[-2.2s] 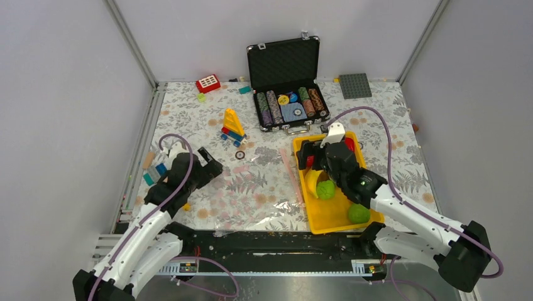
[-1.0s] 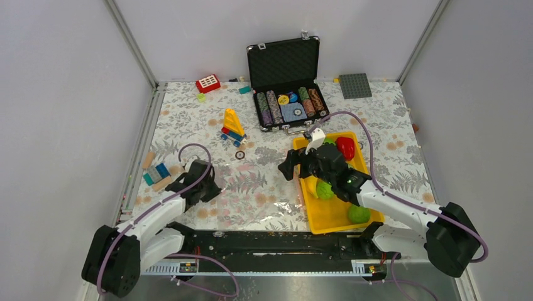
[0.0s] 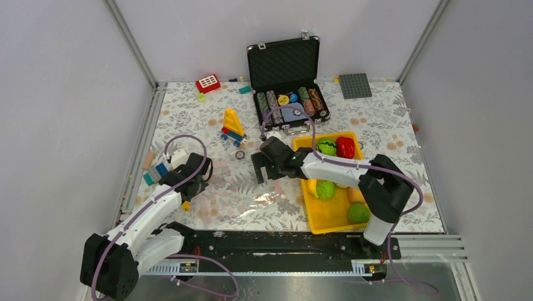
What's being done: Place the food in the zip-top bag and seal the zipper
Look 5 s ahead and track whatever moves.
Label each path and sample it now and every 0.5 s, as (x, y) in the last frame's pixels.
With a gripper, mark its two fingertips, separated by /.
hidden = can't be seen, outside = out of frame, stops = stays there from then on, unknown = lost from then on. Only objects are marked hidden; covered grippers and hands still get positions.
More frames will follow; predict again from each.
clear zip-top bag: (244, 184) (243, 184) (243, 184) (243, 184) (240, 184) (234, 185) (227, 186) (228, 179) (237, 163) (247, 145) (256, 156)
robot's left gripper: (196, 187)/(196, 187) (200, 183)/(200, 183) (200, 185)/(200, 185) (200, 185)/(200, 185) (200, 186)/(200, 186) (201, 189)/(202, 189) (204, 196)/(204, 196) (198, 197)/(209, 187) (189, 179)/(207, 162) (209, 158)/(226, 143) (246, 153)/(263, 143)
robot's right gripper: (258, 178)/(279, 171) (256, 184)/(276, 177) (258, 180)/(279, 174) (260, 181)/(280, 174) (256, 184)/(275, 177) (246, 185)/(265, 181) (251, 187)/(257, 186) (252, 181)/(252, 181) (266, 160)/(266, 160) (273, 144)/(273, 144) (272, 155)/(272, 155)

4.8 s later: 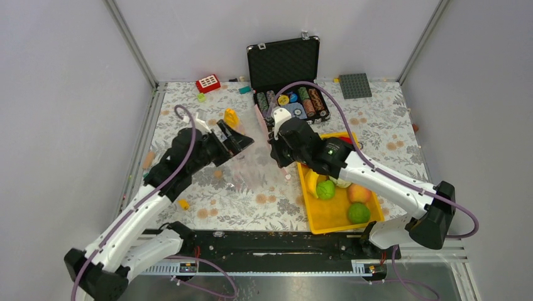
clear zip-top bag: (256, 154) (256, 159) (254, 164) (253, 165) (252, 168) (252, 171) (252, 171) (257, 171) (265, 166) (272, 165) (281, 166)
robot's left gripper: (237, 151)/(252, 140) (251, 152)/(266, 144) (247, 147)/(258, 140) (248, 144)/(257, 139) (254, 145)/(254, 145) (256, 148)/(256, 148) (256, 149)/(256, 149) (253, 152)/(253, 152) (235, 156)/(236, 156) (245, 155)/(253, 155) (262, 170)/(276, 169)
robot's right gripper: (272, 154)/(272, 154) (269, 158)/(269, 158) (268, 162)/(268, 162) (265, 162)/(265, 162) (258, 171)/(276, 157) (255, 160)/(277, 148) (259, 157)/(282, 148) (272, 154)/(277, 152) (292, 140)/(292, 140) (292, 150)/(292, 150) (293, 151)/(293, 151)

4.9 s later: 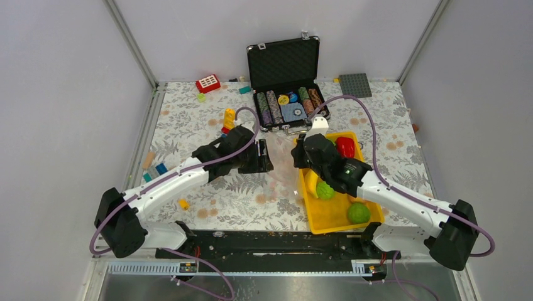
clear zip-top bag: (281, 165) (280, 166) (264, 166) (260, 167) (262, 166) (263, 165) (263, 166) (262, 166) (261, 166) (258, 166) (254, 166)
yellow banana bunch: (315, 181) (315, 181) (315, 181) (315, 181) (315, 181) (315, 181) (302, 170) (286, 155) (270, 140) (269, 137) (264, 149)
robot's left gripper: (259, 168)/(273, 167) (273, 174)/(273, 174) (245, 159)/(245, 159) (248, 163)/(248, 163) (251, 162)/(251, 162) (253, 163)/(253, 163) (254, 163)/(255, 163) (255, 165)/(256, 165) (259, 167)/(259, 167) (258, 163)/(258, 163) (254, 160)/(254, 160)
robot's right gripper: (293, 151)/(293, 151) (299, 149)/(299, 149) (290, 152)/(290, 152) (273, 163)/(292, 157) (305, 154)/(328, 155) (308, 168)/(327, 172) (315, 168)/(324, 171) (309, 149)/(317, 149) (269, 147)/(273, 143) (268, 141)/(272, 138) (262, 158)/(269, 153)

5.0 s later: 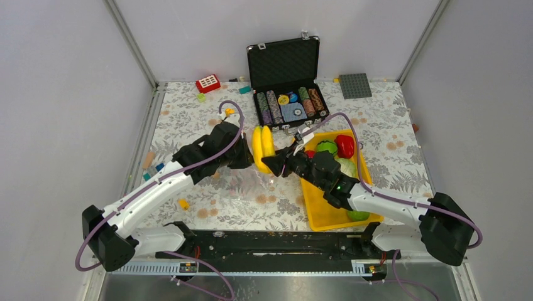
yellow banana bunch: (263, 150) (265, 156) (268, 160) (263, 160) (257, 171) stops
red pomegranate: (310, 159) (310, 159) (311, 159) hidden hidden hidden (309, 160) (309, 160) (312, 156) (293, 149) (272, 153)
robot's right gripper: (262, 158)/(268, 153) (266, 166)/(272, 160) (271, 173)/(276, 166) (268, 171)/(274, 163) (261, 162)/(283, 149) (289, 151)/(312, 147) (300, 155)/(323, 162) (302, 153)/(320, 166) (306, 155)/(318, 165) (290, 142)/(302, 142) (269, 161)/(274, 149)

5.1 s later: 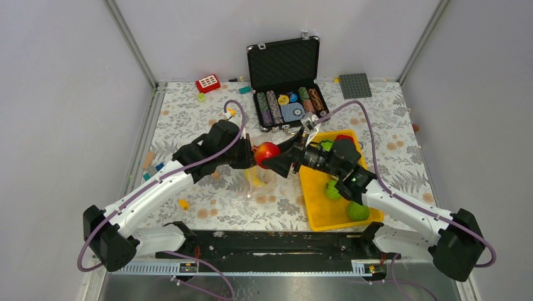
red pomegranate: (266, 155) (270, 166) (262, 170) stops
light green bumpy fruit: (334, 190) (334, 190) (334, 190) (334, 190) (334, 190) (325, 184) (309, 174) (294, 163) (279, 156) (271, 156) (270, 179)
robot's right gripper: (262, 161)/(269, 149) (262, 158)/(281, 149) (269, 155)/(288, 144) (310, 166)/(334, 169) (322, 185)/(346, 190) (323, 187)/(344, 192) (323, 177)/(340, 182) (294, 160)/(306, 158) (267, 161)/(276, 152) (266, 155)/(280, 149) (265, 157)/(286, 147)

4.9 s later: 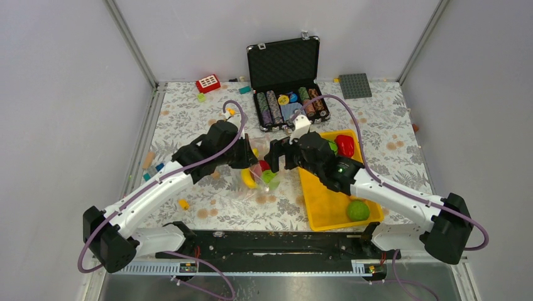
small striped watermelon: (326, 150) hidden (326, 150) (326, 150) (327, 149) (320, 146) (285, 153) (269, 160) (275, 157) (274, 162) (271, 168)
robot's right gripper: (265, 157)/(286, 148) (285, 144)/(309, 138) (309, 137)/(334, 137) (314, 143)/(337, 141) (317, 149)/(337, 147) (316, 138)/(337, 138) (280, 156)/(290, 145) (261, 167)/(272, 156) (267, 161)/(284, 152) (265, 161)/(284, 149) (273, 152)/(294, 142)

